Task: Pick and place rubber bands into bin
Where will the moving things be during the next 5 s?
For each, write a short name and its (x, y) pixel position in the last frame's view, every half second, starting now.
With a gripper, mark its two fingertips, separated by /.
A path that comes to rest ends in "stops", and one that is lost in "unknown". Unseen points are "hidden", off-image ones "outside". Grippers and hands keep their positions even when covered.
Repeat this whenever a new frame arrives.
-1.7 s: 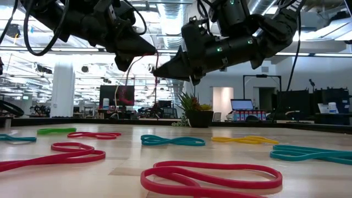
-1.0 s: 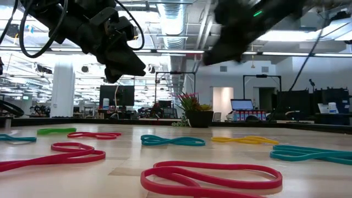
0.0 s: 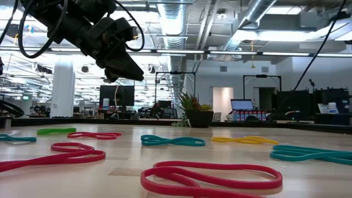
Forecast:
red rubber band: hidden (350, 116) (346, 94) (350, 99) hidden hidden hidden hidden hidden hidden hidden
yellow rubber band: (245, 140) (245, 140) (245, 140) (245, 140) (245, 140) (245, 140) (245, 140) (245, 140) (244, 140) (234, 134) (210, 118)
robot's left gripper: (143, 78)/(143, 74) (143, 77)/(143, 73) (143, 77)/(143, 74) (143, 78)/(143, 74) (143, 78)/(143, 75) (143, 78)/(143, 75) (143, 78)/(143, 75) (141, 80)/(141, 76) (141, 80)/(141, 77) (141, 80)/(141, 77) (151, 47)/(148, 41)
robot's right gripper: outside outside outside outside outside outside (344, 82)/(346, 84) (267, 99)/(267, 102) (255, 143)/(256, 144) (238, 124)/(238, 124) (196, 91)/(197, 91)

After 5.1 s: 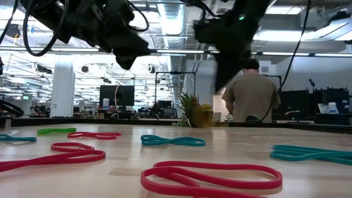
yellow rubber band: (205, 114) (341, 70) hidden hidden hidden hidden hidden hidden hidden hidden hidden
teal rubber band: (173, 141) (173, 141) (173, 141) (173, 141) (173, 141) (173, 141) (173, 141) (166, 141) (174, 131) (208, 101) hidden
robot's left gripper: (151, 52)/(149, 46) (146, 70)/(144, 66) (146, 69)/(145, 65) (146, 70)/(144, 66) (141, 73)/(138, 68) (136, 76)/(134, 71) (135, 77)/(135, 73) (135, 77)/(134, 73) (135, 77)/(134, 73) (136, 78)/(135, 74) (137, 79)/(137, 76)
robot's right gripper: (216, 93)/(216, 93) (349, 61)/(349, 61) outside outside (299, 69)/(302, 72) (191, 79)/(194, 84) (186, 126)/(189, 128) (184, 149)/(187, 148) (179, 141)/(179, 141) (261, 60)/(262, 60) outside

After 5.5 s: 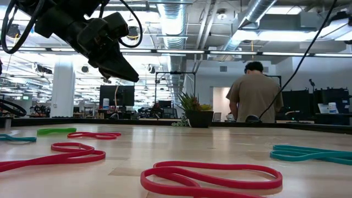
robot's left gripper: (138, 79)/(138, 77) (138, 79)/(138, 76) (138, 79)/(138, 77) (138, 80)/(137, 77) (138, 80)/(137, 77) (138, 79)/(138, 77) (138, 79)/(138, 77) (139, 81)/(139, 79) (139, 81)/(139, 79) (137, 81)/(137, 78) (97, 76)/(98, 72)
robot's right gripper: outside (348, 76)/outside (319, 93)/(313, 98) outside/(340, 154) (341, 164)/(334, 162) (333, 69)/(333, 69) outside outside outside (351, 89)/outside (215, 49)/(220, 51)

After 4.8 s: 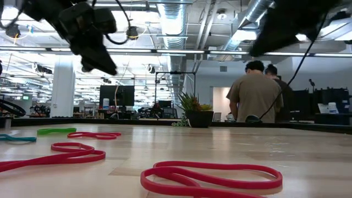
green rubber band: (57, 131) (57, 131) (57, 131) (82, 92) (107, 52) (126, 21) (126, 28) (136, 44) (177, 76) (253, 108) hidden
robot's left gripper: (116, 73)/(116, 69) (77, 103)/(79, 101) (68, 125)/(70, 124) (74, 129)/(75, 129) (144, 16)/(144, 16) (141, 12)/(141, 12) (136, 17)/(136, 17) (139, 24)/(139, 24) (140, 77)/(139, 74) (132, 86)/(131, 85) (136, 83)/(136, 84)
robot's right gripper: (250, 56)/(254, 58) (172, 62)/(176, 65) (142, 35)/(145, 39) (143, 43)/(145, 47) (140, 29)/(141, 35) (140, 17)/(139, 24) (140, 20)/(139, 26) (143, 41)/(143, 41) (148, 54)/(148, 54) (247, 101)/(247, 101) outside

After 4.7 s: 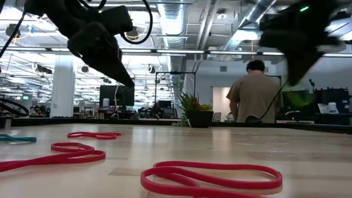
red rubber band: (95, 135) (95, 135) (95, 135) (95, 135) (95, 135) (95, 135) (97, 134) (110, 128) (146, 103) (188, 71) (198, 68)
robot's left gripper: (134, 85)/(134, 85) (138, 84)/(138, 85) (141, 84)/(141, 85) (139, 79)/(139, 80) (110, 76)/(108, 72) (101, 113)/(99, 112) (99, 134)/(99, 134) (101, 134)/(101, 134) (181, 53)/(181, 53) (197, 30)/(197, 30) (199, 29)/(199, 29)
robot's right gripper: (290, 87)/(290, 87) outside outside (341, 80)/(348, 76) (209, 58)/(213, 59) (184, 13)/(183, 18) (217, 12)/(215, 16) (224, 44)/(218, 51) (212, 54)/(205, 60) (211, 43)/(203, 50) (211, 43)/(204, 50)

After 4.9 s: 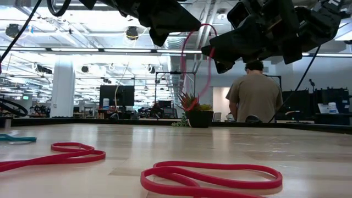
red rubber band: (197, 67) (200, 72) (199, 76) (196, 84) (220, 84) (250, 81) (306, 109) (350, 137) hidden hidden hidden
robot's left gripper: (199, 28)/(199, 28) (199, 36)/(199, 36) (197, 39)/(197, 39) (190, 52)/(190, 52) (193, 47)/(194, 45) (182, 63)/(184, 60) (176, 70)/(177, 68) stops
robot's right gripper: (211, 43)/(204, 50) (209, 47)/(206, 50) (205, 67)/(205, 67) (205, 67)/(205, 67) (205, 67)/(205, 67) (224, 61)/(224, 61) (326, 54)/(326, 54) outside outside outside outside

